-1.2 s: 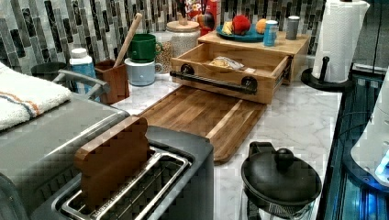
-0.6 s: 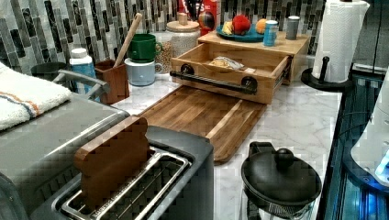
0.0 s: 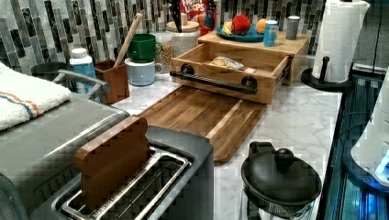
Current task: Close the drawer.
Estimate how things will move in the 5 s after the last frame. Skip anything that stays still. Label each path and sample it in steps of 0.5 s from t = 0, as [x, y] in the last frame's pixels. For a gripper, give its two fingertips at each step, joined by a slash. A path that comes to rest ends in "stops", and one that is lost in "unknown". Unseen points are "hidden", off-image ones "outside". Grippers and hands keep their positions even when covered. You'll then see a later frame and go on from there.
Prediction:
wooden drawer with black handle: [230, 71] [230, 71] [230, 71] [230, 71] [230, 71] [230, 71] [234, 68] [239, 65] [246, 60] [250, 57] [251, 57]
wrapped snack packet: [226, 63] [226, 63] [226, 63] [226, 63] [226, 63] [226, 63] [230, 61] [235, 57] hidden hidden hidden
black robot gripper: [180, 32]/[211, 27] [183, 60]/[208, 53] [201, 97]/[215, 88] [196, 92]/[200, 89] [193, 88]/[195, 86] [201, 90]/[203, 88] [210, 85]/[212, 84] [217, 81]/[219, 80] [224, 74]/[226, 73] [228, 70]/[230, 69] [228, 70]/[230, 69]

